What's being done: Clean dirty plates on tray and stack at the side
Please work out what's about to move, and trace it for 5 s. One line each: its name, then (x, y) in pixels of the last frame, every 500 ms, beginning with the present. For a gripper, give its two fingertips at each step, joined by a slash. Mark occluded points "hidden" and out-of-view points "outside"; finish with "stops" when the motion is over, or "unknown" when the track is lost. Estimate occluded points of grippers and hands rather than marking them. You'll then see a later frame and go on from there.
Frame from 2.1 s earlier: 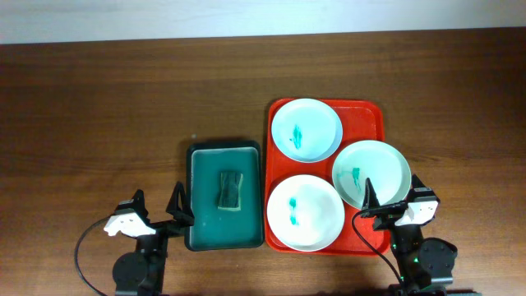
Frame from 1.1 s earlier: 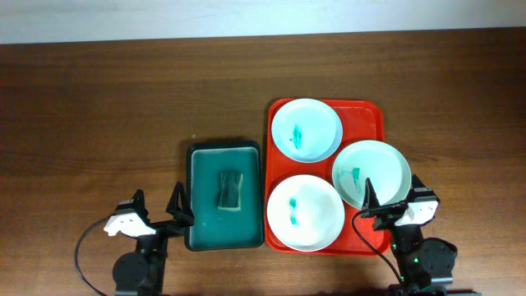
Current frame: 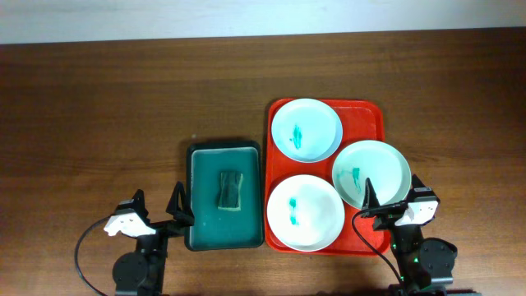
white plate: (306, 212) (306, 212) (306, 212) (304, 208) (302, 204) (303, 203) stops
green sponge: (230, 191) (230, 191) (230, 191) (230, 191) (230, 190) (228, 190) (242, 187) (291, 181) (287, 181) (283, 181) (258, 183)
robot's left gripper: (143, 191)/(179, 183) (148, 186)/(184, 182) (163, 158)/(204, 152) (203, 184)/(237, 184) (222, 204)/(240, 204) (226, 184)/(236, 184) (230, 193)/(230, 193) (298, 186)/(298, 186) (287, 188)/(287, 188) (286, 197)/(286, 197) (239, 157)/(239, 157)
robot's right gripper: (369, 179)/(411, 176) (357, 184)/(398, 173) (345, 157)/(379, 159) (337, 212)/(349, 213) (335, 210)/(335, 210) (335, 209)/(336, 209) (335, 207)/(338, 208) stops

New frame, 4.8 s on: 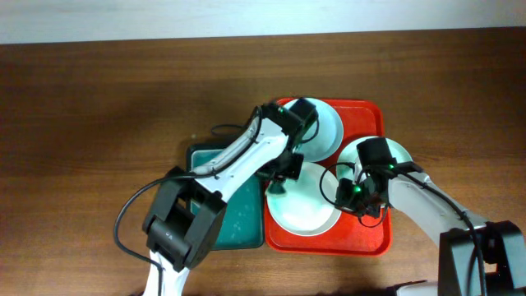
white plate: (304, 199) (305, 199) (294, 182) (276, 173) (255, 173) (233, 173) (229, 172) (229, 172) (230, 171) stops
green sponge: (280, 181) (232, 185) (226, 188) stops
robot's left gripper: (281, 181)/(281, 181) (224, 183)/(224, 183) (188, 168)/(229, 159) (129, 161)/(171, 141) stops
robot's right gripper: (339, 207)/(339, 208) (340, 208)/(340, 208) (350, 202)/(350, 202) (279, 181)/(279, 181) (280, 162)/(280, 162) (268, 168)/(268, 168) stops

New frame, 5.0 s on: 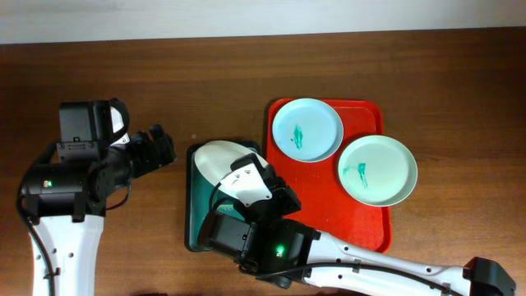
white plate: (233, 169) (227, 174) (360, 167) (443, 165) stops
pale green plate: (377, 170) (377, 170) (377, 170) (377, 170) (376, 170) (377, 166) (329, 192) (314, 201) stops
green sponge: (226, 188) hidden hidden (226, 188) (226, 188) (226, 188) (226, 188) (226, 188) (226, 189) (225, 194) (226, 200)
robot's left gripper: (129, 161)/(171, 141) (129, 161)/(171, 141) (129, 161)/(171, 141) (129, 161)/(171, 141) (129, 161)/(171, 141) (129, 161)/(171, 141) (129, 161)/(171, 141) (129, 161)/(171, 141) (220, 199)/(238, 199) (222, 178)/(226, 178) (219, 206)/(227, 206)
robot's right gripper: (271, 166)/(271, 166) (267, 173)/(267, 173) (456, 165)/(456, 165) (485, 196)/(485, 197) (453, 180)/(465, 195) (411, 170)/(416, 171) (374, 185)/(374, 185) (349, 184)/(364, 184) (349, 179)/(365, 178) (350, 180)/(366, 180) (350, 194)/(364, 194)

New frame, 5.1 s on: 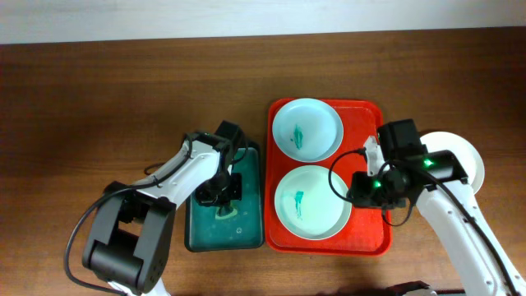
pale green plate: (313, 202) (311, 200) (309, 198) (307, 196) (307, 195) (285, 186) (247, 170) (242, 166) (246, 157) (250, 148) (247, 149)
green sponge: (226, 201) (242, 164) (259, 176) (277, 188) (248, 192) (225, 190) stops
robot's left gripper: (226, 206)/(226, 206) (238, 168)/(238, 168) (300, 199)/(300, 199) (308, 213)/(308, 213) (273, 162)/(273, 162) (198, 177)/(239, 178) (135, 162)/(180, 150) stops
robot's right gripper: (348, 198)/(361, 199) (344, 203)/(345, 203) (343, 203)/(343, 203) (343, 204)/(343, 204) (341, 205)/(342, 205) (342, 206)/(342, 206) (285, 173)/(285, 173) (275, 155)/(275, 155) (284, 146)/(285, 146) stops

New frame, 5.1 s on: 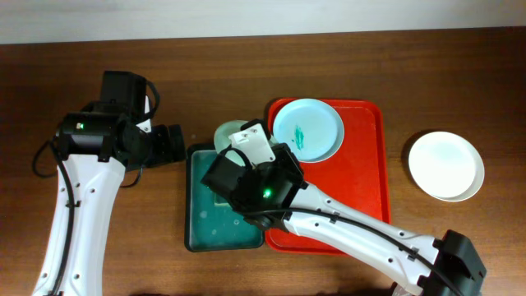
pale green plate: (247, 150) (245, 148) (244, 148) (243, 147) (244, 146) (244, 148) (245, 147) (324, 128) (399, 140) (430, 159) (447, 164)
robot's right gripper: (281, 147)/(281, 146) (277, 146)/(277, 146) (277, 148)/(277, 148) (276, 147)/(276, 147) (274, 145)/(274, 145) (275, 145)/(275, 145) (275, 145)/(275, 145) (325, 116)/(325, 116) (400, 185)/(400, 185) (477, 198)/(477, 198) (372, 168)/(385, 169)

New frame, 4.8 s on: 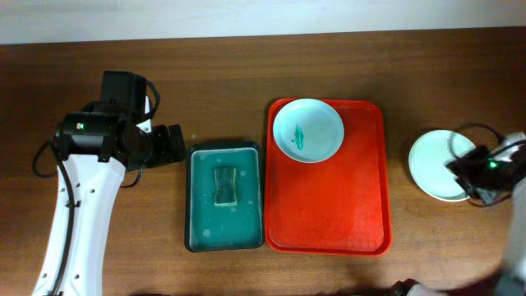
light blue plate: (308, 130) (308, 130) (308, 130) (312, 152) (316, 175) (320, 197) (318, 197) (313, 195) stops
green sponge: (225, 186) (225, 186) (225, 186) (225, 186) (225, 186) (225, 186) (225, 186) (225, 187) (223, 194) (229, 192) (262, 178)
robot's left gripper: (135, 162)/(180, 150) (137, 162)/(182, 150) (181, 154)/(224, 157) (181, 154)/(224, 158) (182, 154)/(225, 158) (185, 152)/(228, 156) (206, 154)/(247, 163) (217, 193)/(231, 194) (211, 181)/(233, 182) (205, 171)/(237, 172) (223, 198)/(223, 198)
robot's right gripper: (445, 165)/(454, 177) (337, 186)/(352, 183) (332, 167)/(345, 166) (340, 130)/(345, 131) (355, 190)/(355, 190) (359, 192)/(369, 195) (350, 203)/(355, 204) (346, 204)/(347, 204) stops

